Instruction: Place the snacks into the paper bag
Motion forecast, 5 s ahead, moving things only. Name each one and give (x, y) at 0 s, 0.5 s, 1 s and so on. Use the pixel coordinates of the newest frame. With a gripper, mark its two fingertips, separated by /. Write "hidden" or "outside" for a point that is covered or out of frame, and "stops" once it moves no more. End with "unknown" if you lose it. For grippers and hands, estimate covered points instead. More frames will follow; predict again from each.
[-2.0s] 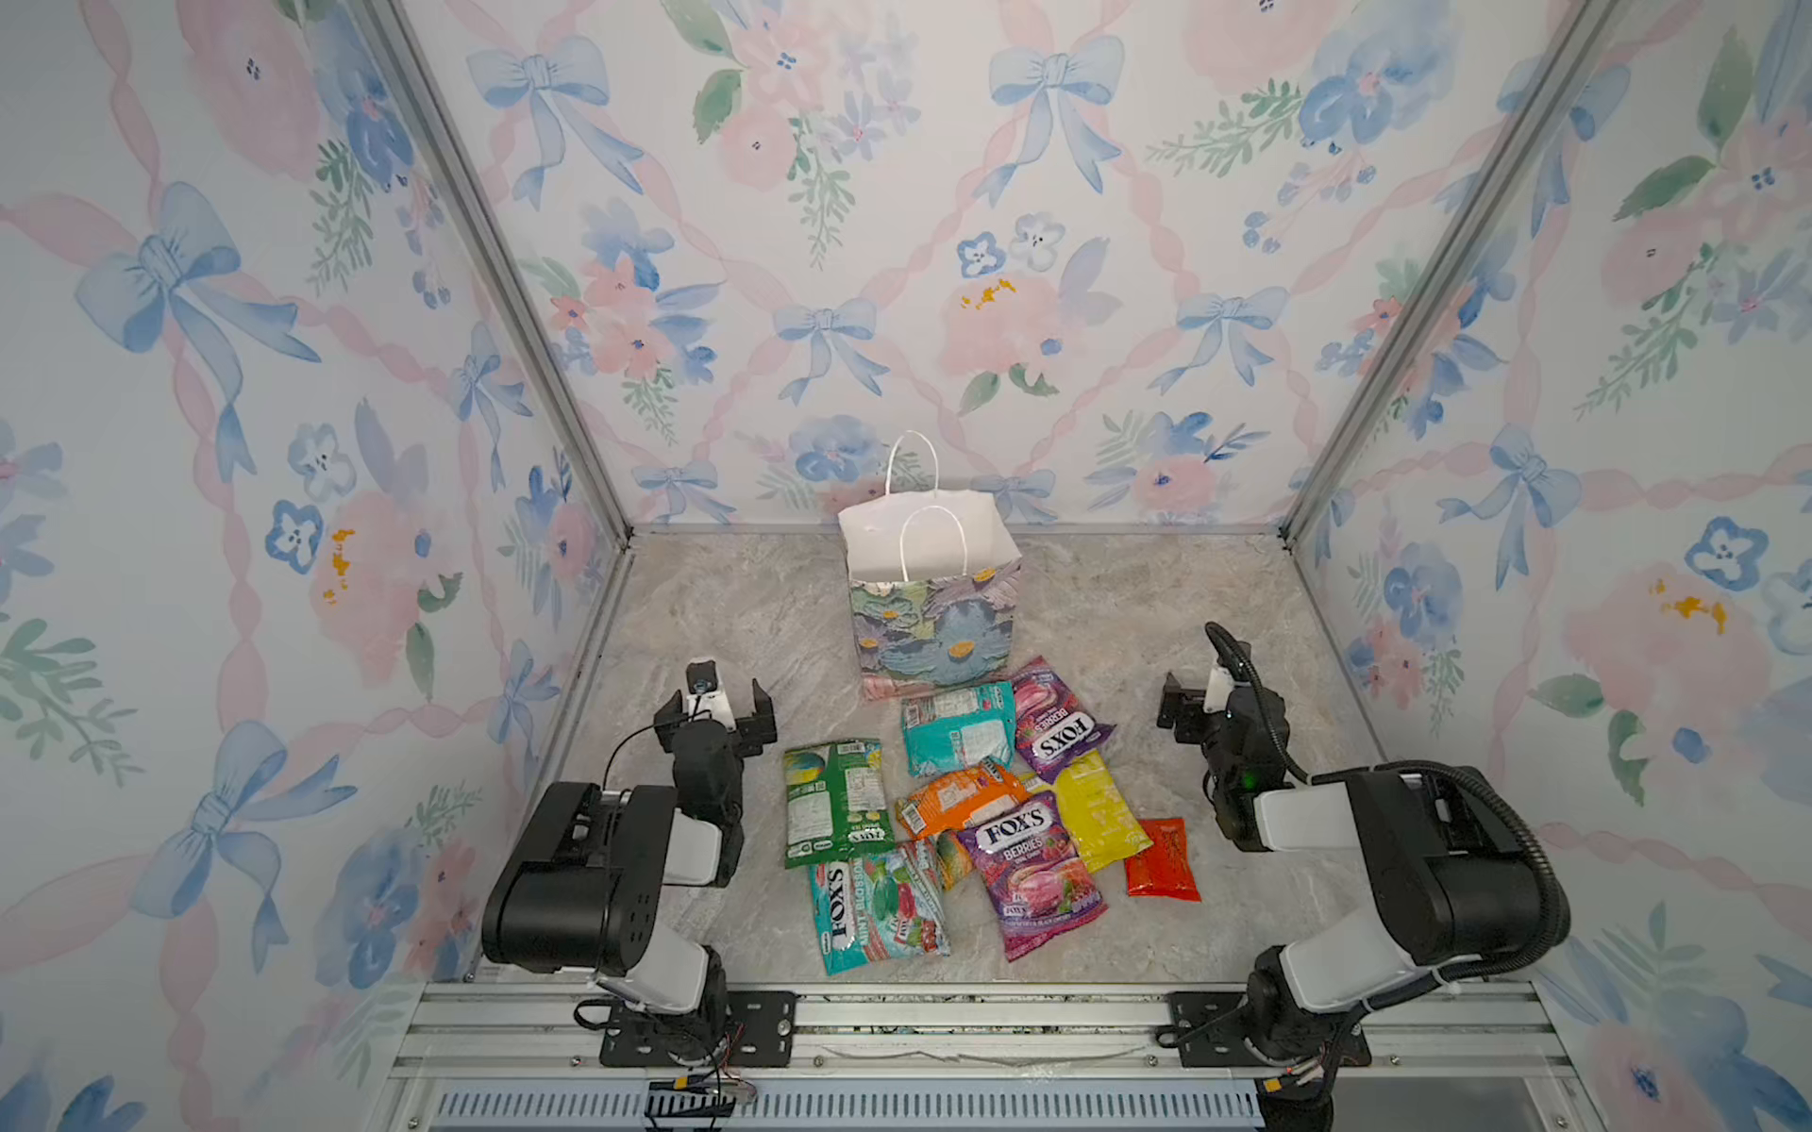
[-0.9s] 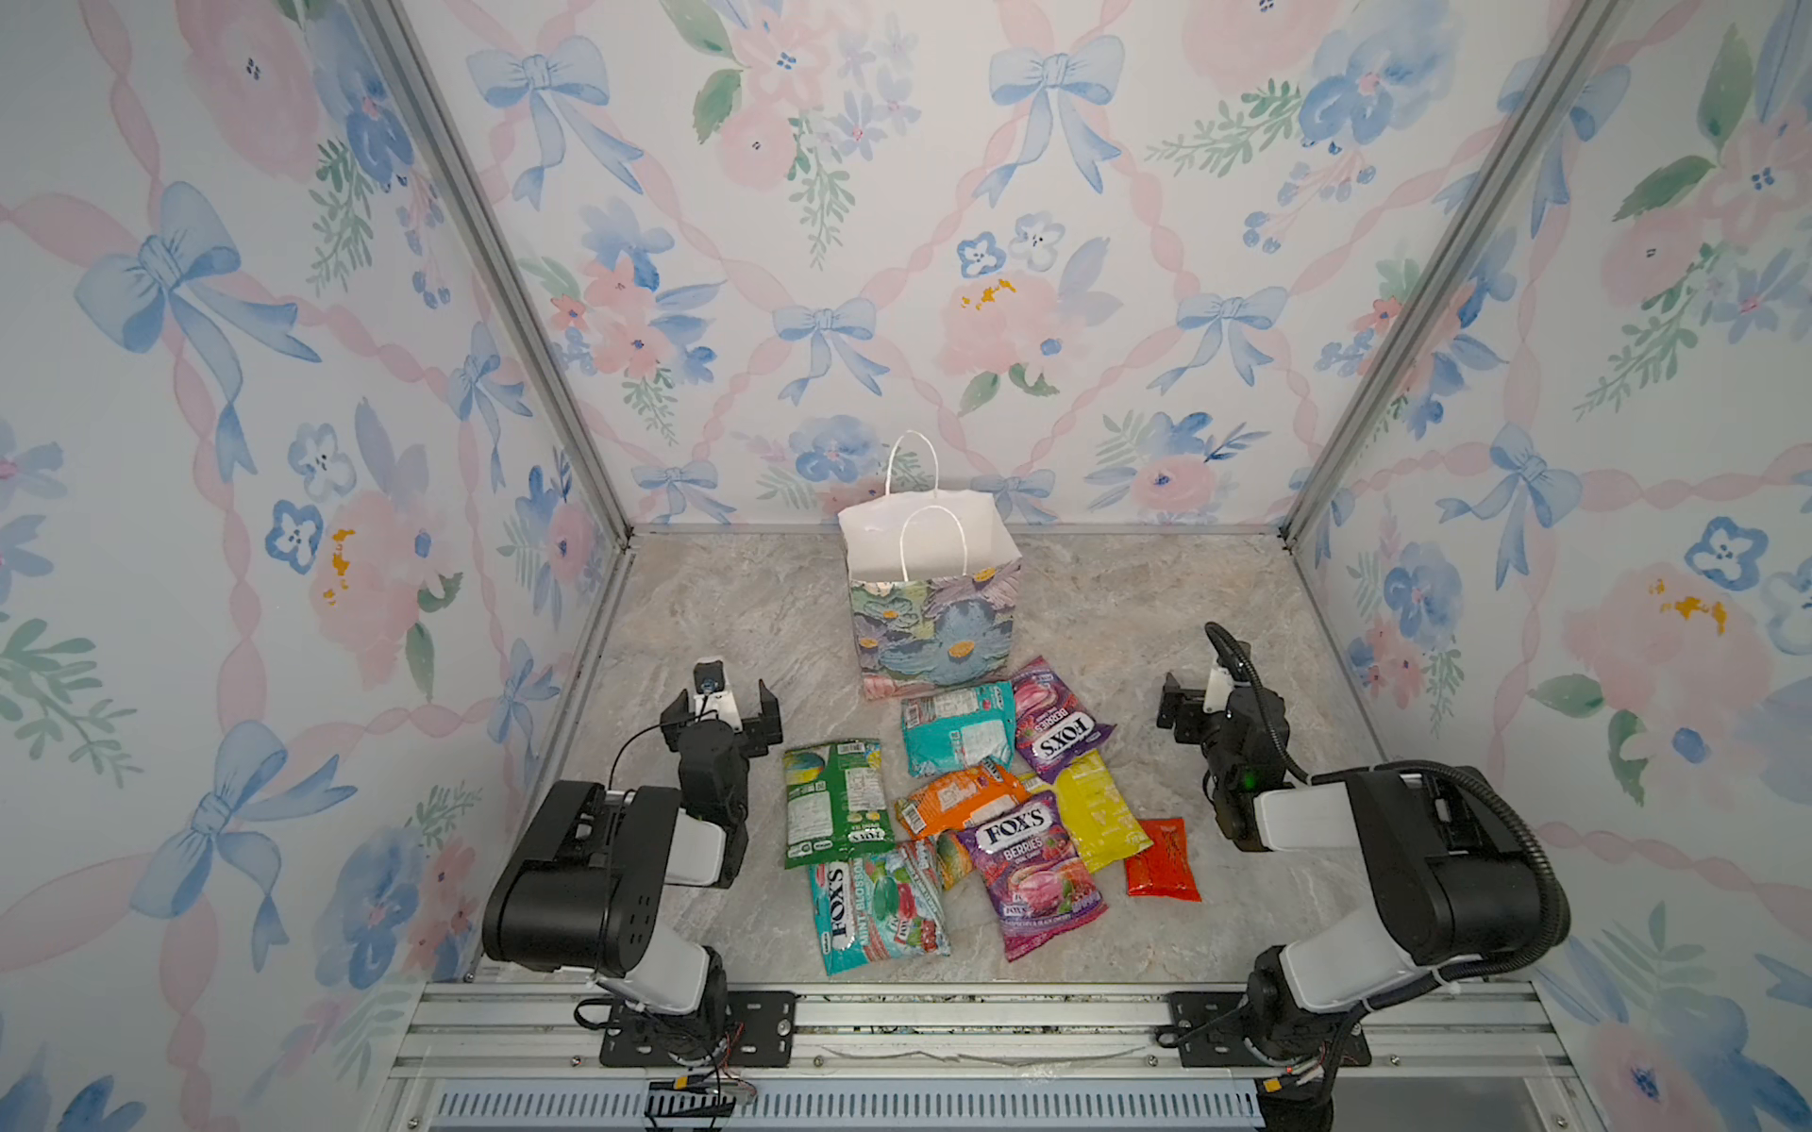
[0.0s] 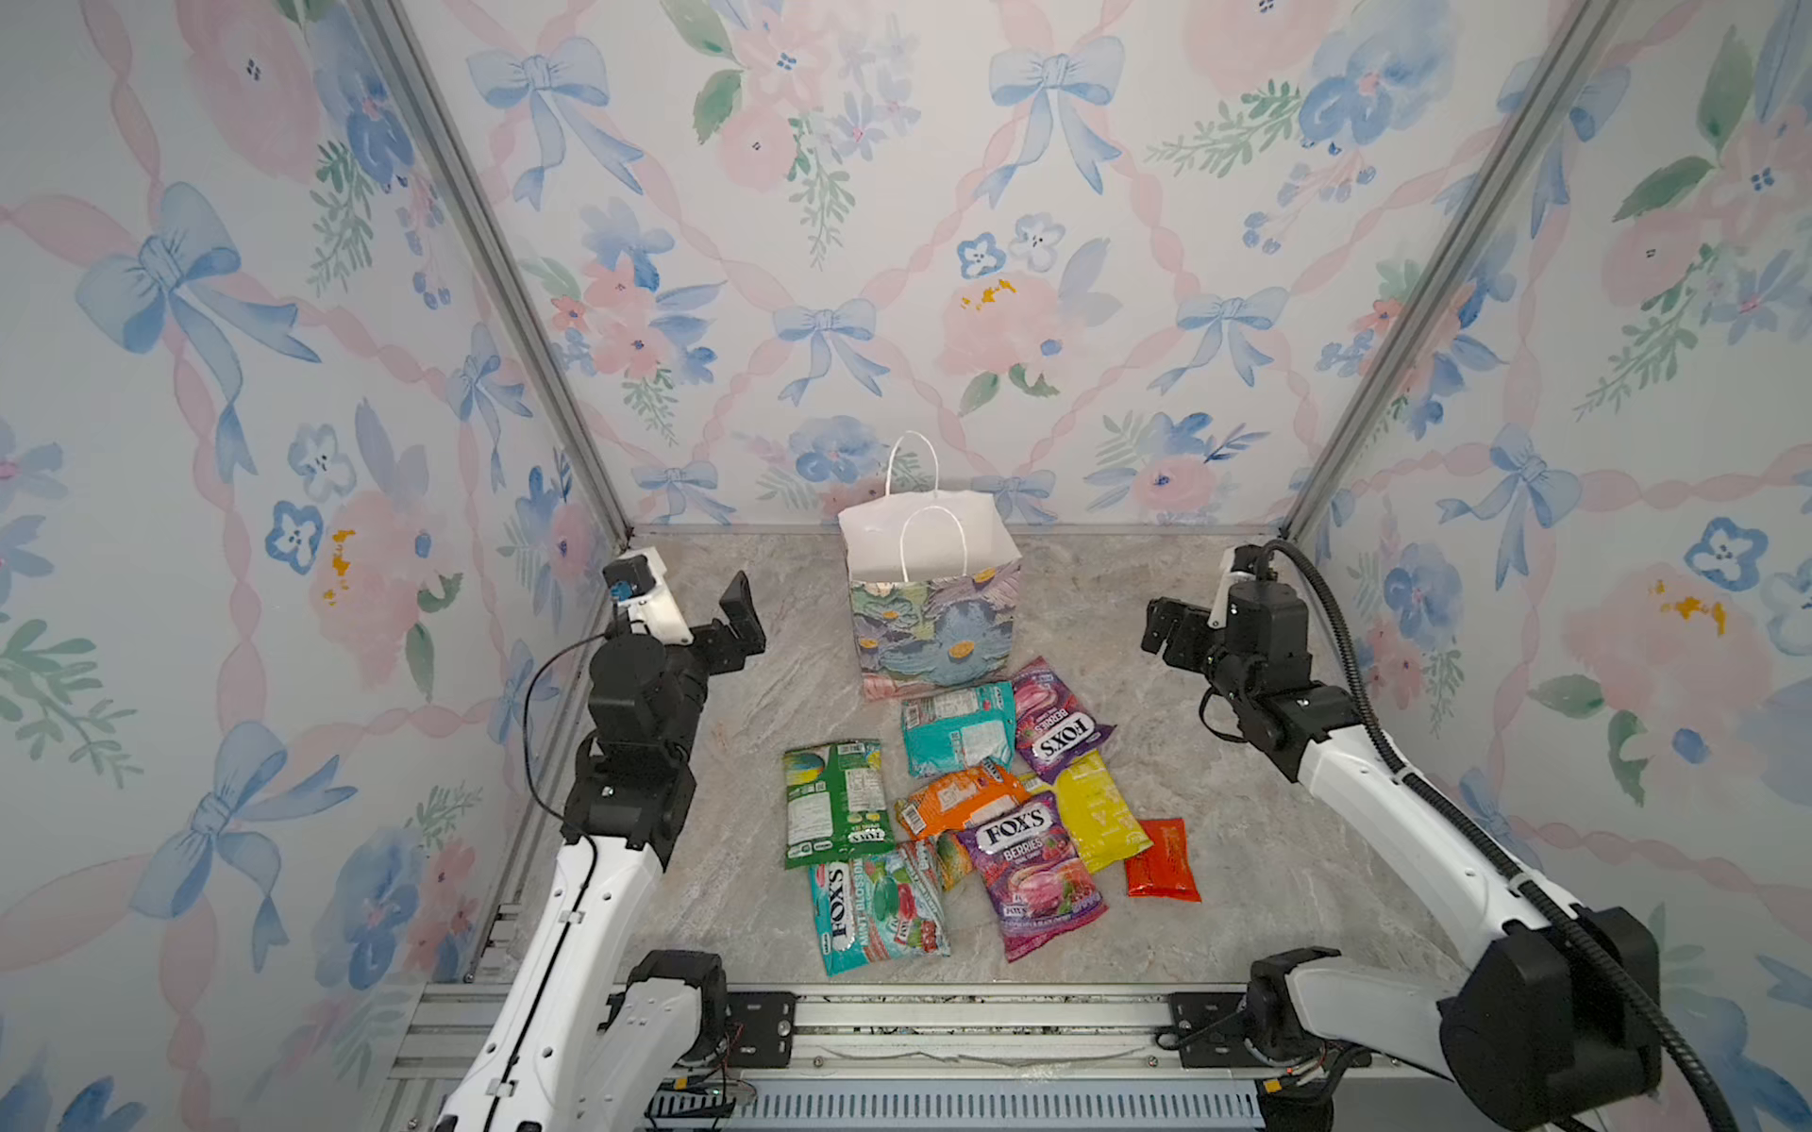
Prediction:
floral paper bag: (932, 591) (932, 591) (931, 591) (921, 589) (889, 599) (841, 620) (838, 620) stops
robot's left gripper: (667, 593)/(743, 577) (778, 505)/(831, 503) (832, 530)/(867, 532) (845, 540)/(845, 540) (802, 545)/(802, 545) (744, 604)/(765, 601) (696, 545)/(763, 543) (737, 522)/(793, 535) (752, 526)/(799, 540) (759, 531)/(796, 541) (768, 537)/(771, 538)
robot's right gripper: (1151, 606)/(1220, 623) (1119, 634)/(1188, 641) (1112, 644)/(1180, 649) (1099, 652)/(1164, 657) (1080, 658)/(1142, 661) (1058, 655)/(1116, 657) (1054, 649)/(1112, 652) stops

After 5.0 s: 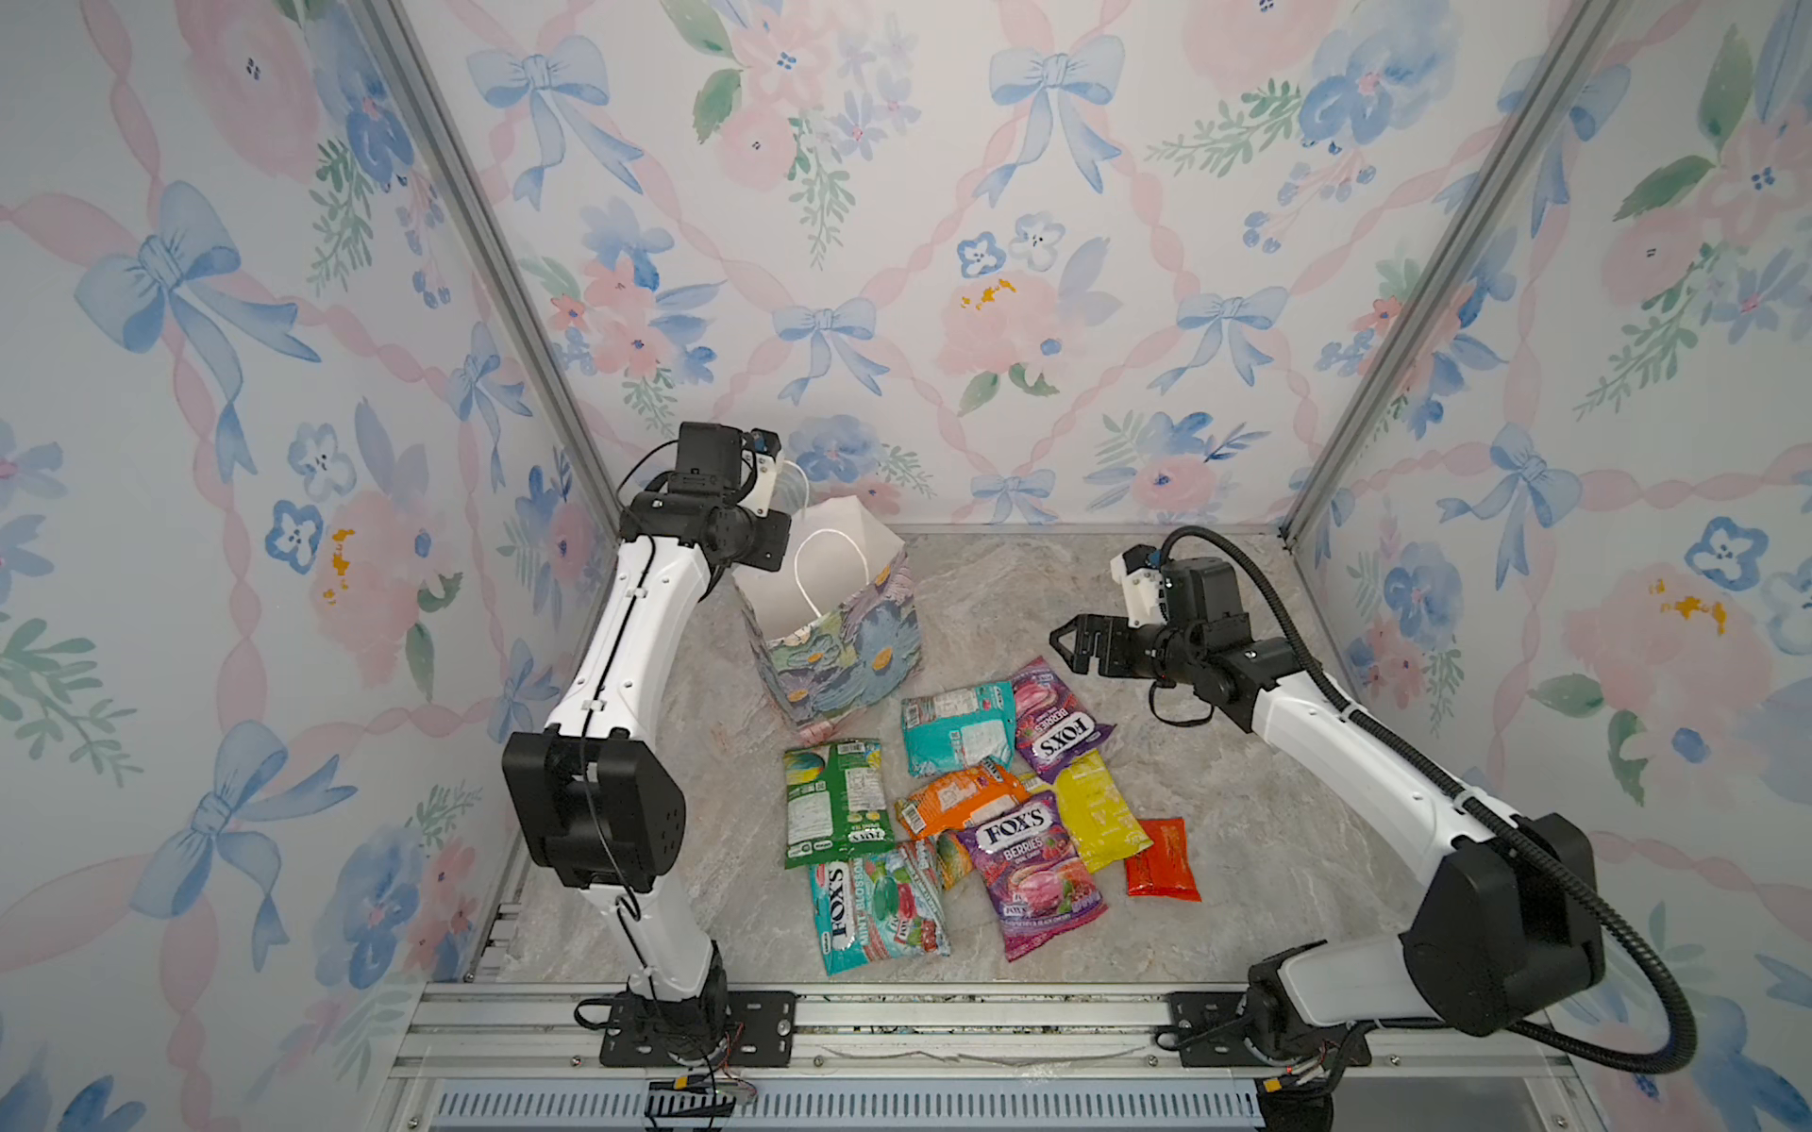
purple Fox's candy packet: (1030, 872) (1030, 872) (1030, 872) (1030, 872) (1030, 872) (1030, 872) (1016, 877) (1016, 872) (1032, 745) (1014, 632) (1009, 516)
robot's left gripper: (769, 537)/(772, 538) (754, 541)/(781, 543) (760, 542)/(789, 544) (786, 550)/(786, 550) (792, 551)/(792, 551) (796, 551)/(796, 551) (808, 552)/(808, 552) stops
robot's right gripper: (1051, 639)/(1107, 643) (1049, 639)/(1104, 643) (1051, 689)/(1101, 693) (1046, 843)/(1095, 842) (1049, 859)/(1095, 860) (1035, 858)/(1073, 859) (1036, 857)/(1052, 858) (1046, 849)/(1047, 849) (1046, 732)/(1047, 732) (1033, 619)/(1034, 619) (1031, 503)/(1032, 503)

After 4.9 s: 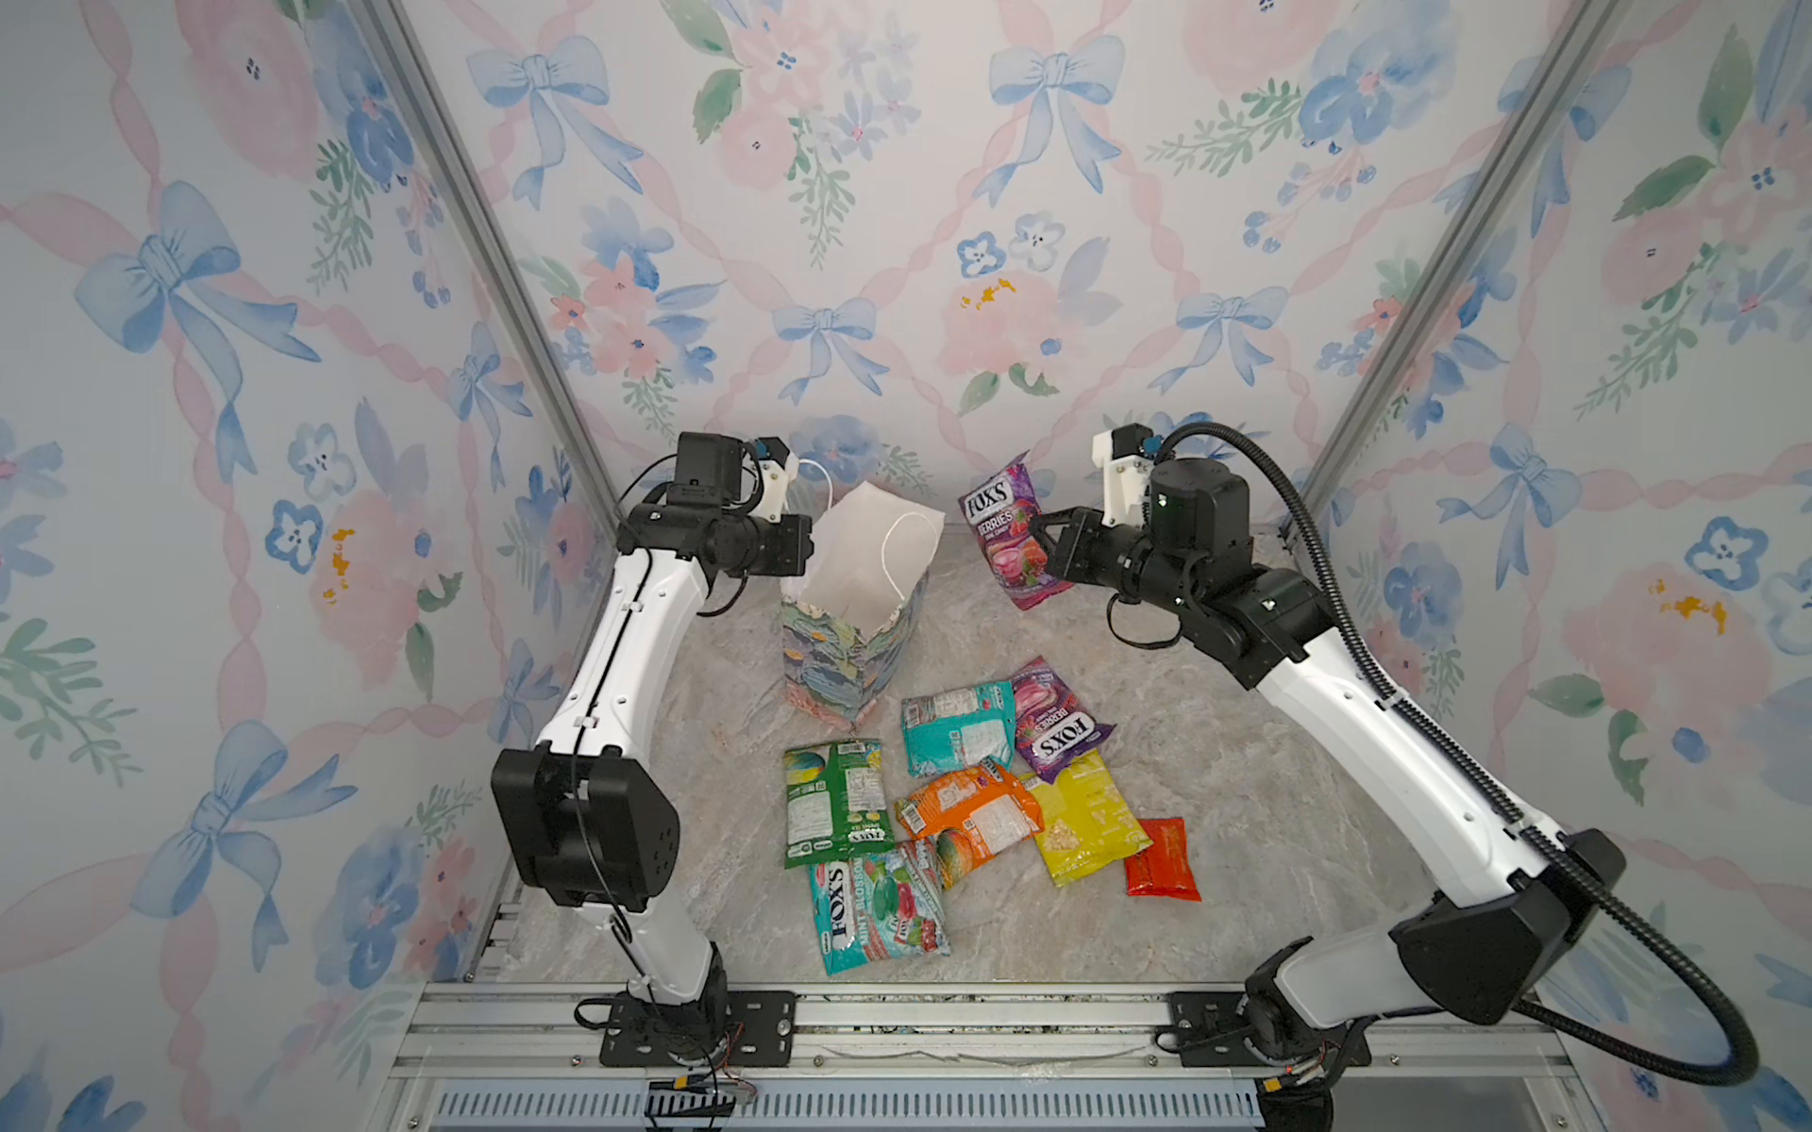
purple Fox's candy packet: (1014, 532) (988, 450) (889, 424) (875, 504) (903, 490) (888, 503) (872, 507) (872, 462) (855, 450) (852, 495) (863, 506)
robot's right gripper: (1034, 522)/(1035, 522) (1004, 439)/(1006, 440) (902, 416)/(904, 416) (888, 492)/(889, 493) (920, 470)/(921, 471) (901, 490)/(902, 490) (881, 495)/(882, 496) (884, 452)/(885, 453) (870, 432)/(871, 433) (865, 477)/(866, 477) (883, 493)/(884, 493)

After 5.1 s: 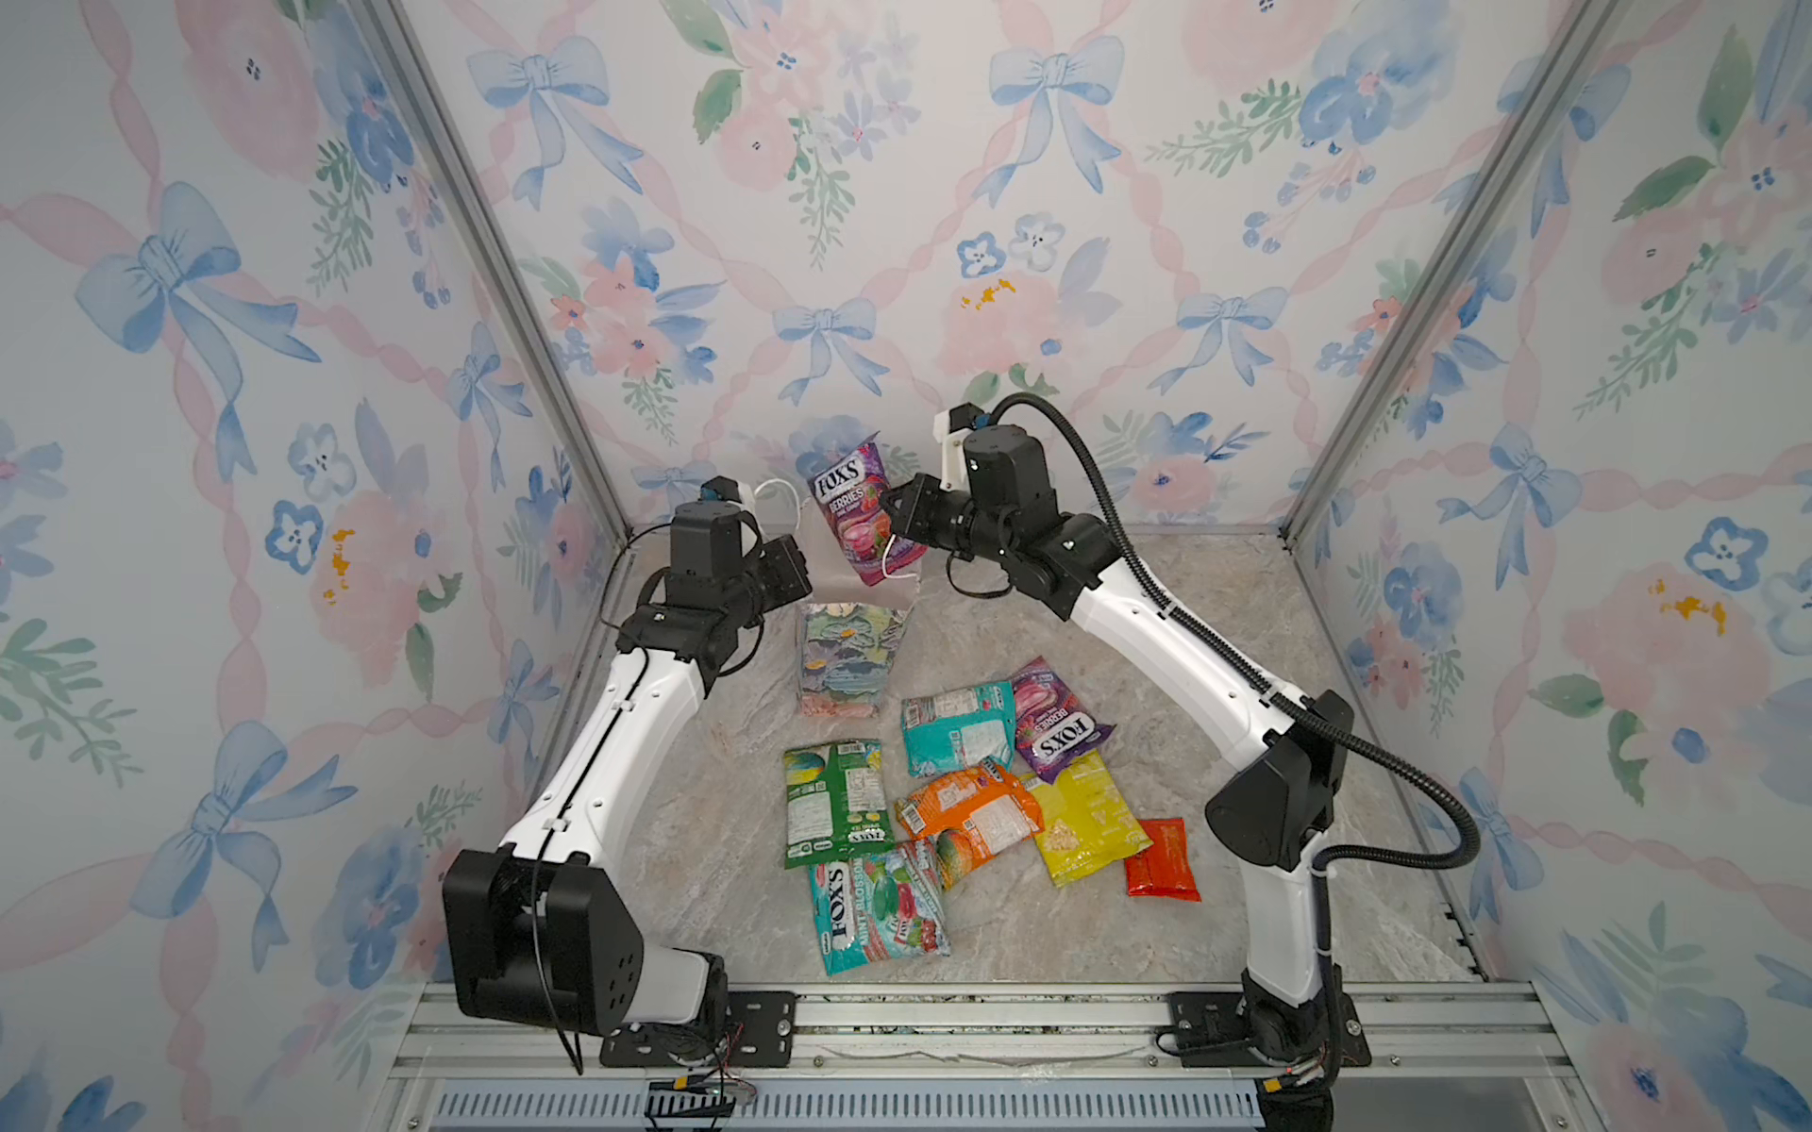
purple Fox's candy packet: (866, 509) (865, 513) (872, 507) (869, 521) (863, 544) (852, 594) hidden hidden hidden hidden hidden
robot's right gripper: (885, 495)/(886, 496) (885, 505)/(886, 505) (885, 489)/(886, 490) (884, 510)/(886, 511) (874, 516)/(875, 517) (856, 498)/(884, 513) (881, 494)/(930, 511) (998, 678)/(1057, 677) (968, 846)/(1008, 841) (934, 885)/(964, 883) (912, 891)/(938, 890)

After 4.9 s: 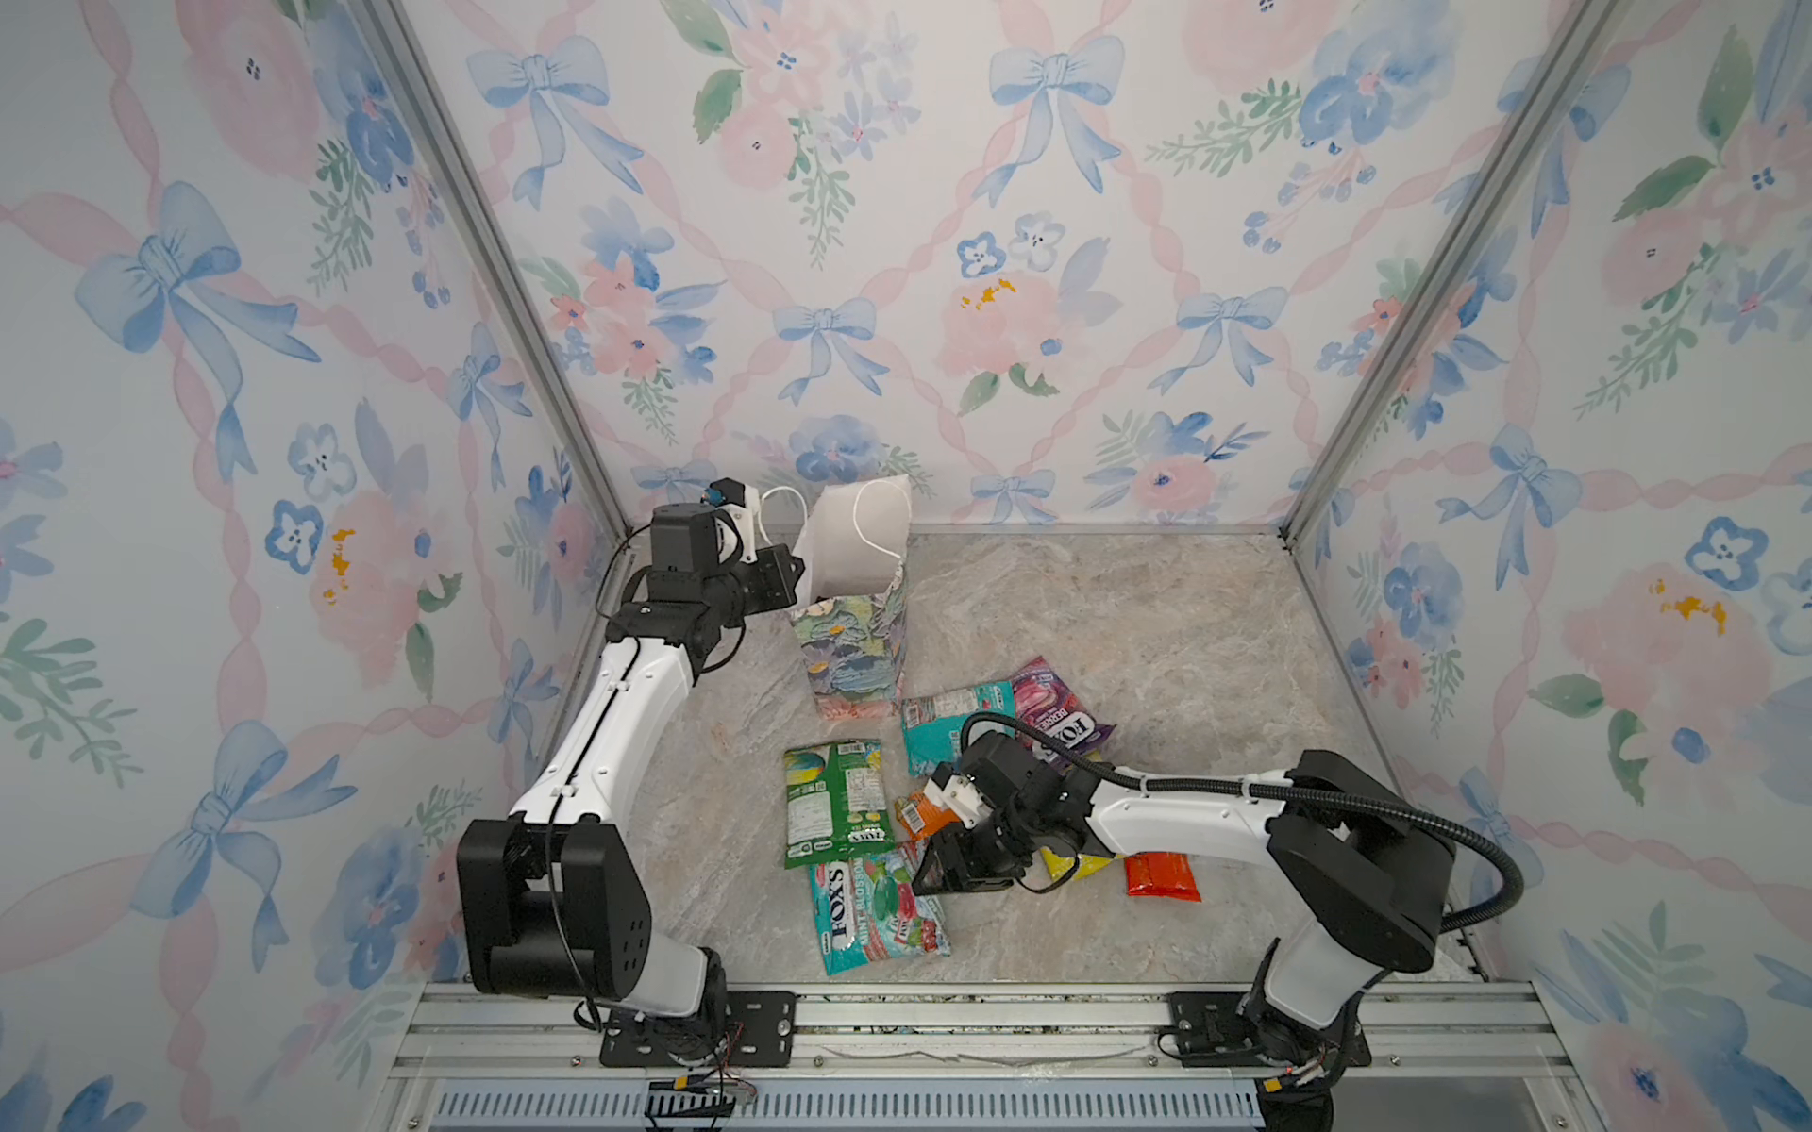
teal Fox's candy packet: (878, 906) (872, 906) (903, 860) (946, 760) (988, 659) (948, 574) (876, 535) (852, 525) (882, 520) (893, 530) (886, 568)
robot's right gripper: (914, 892)/(943, 890) (919, 884)/(925, 884) (927, 832)/(929, 832) (976, 775)/(977, 775) (999, 647)/(1000, 647) (953, 561)/(954, 561) (875, 517)/(876, 516) (854, 502)/(856, 502) (891, 496)/(892, 496) (897, 515)/(898, 514) (885, 533)/(886, 532)

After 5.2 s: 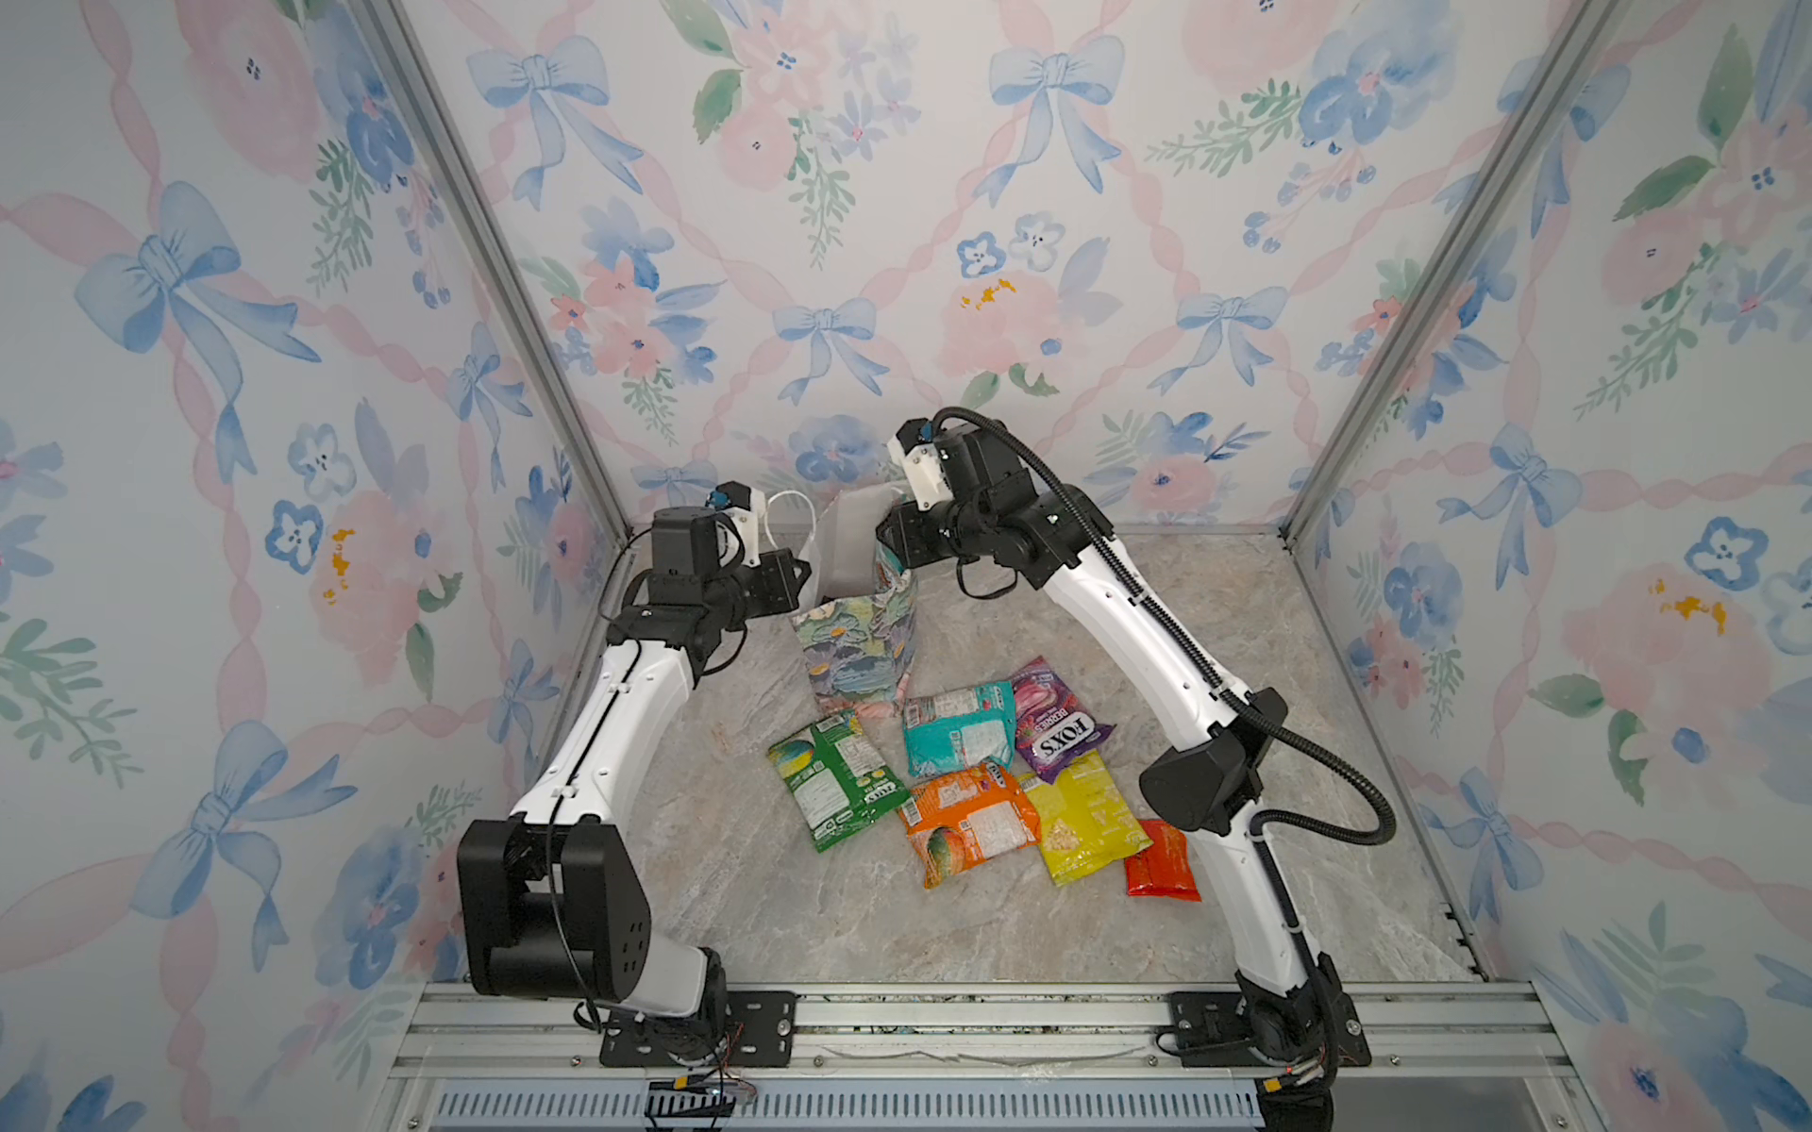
yellow snack packet: (1084, 818) (1084, 818) (1084, 818) (1084, 818) (1084, 818) (1084, 818) (1079, 815) (1087, 783) (1066, 741) (976, 656) (916, 535)
robot's right gripper: (877, 533)/(892, 529) (867, 507)/(917, 494) (995, 635)/(1062, 620) (1084, 736)/(1152, 746) (1084, 781)/(1132, 796) (1084, 791)/(1119, 803) (1095, 792)/(1100, 793) (1102, 756)/(1103, 756) (1092, 710)/(1093, 710) (970, 630)/(972, 629) (903, 482)/(904, 482)

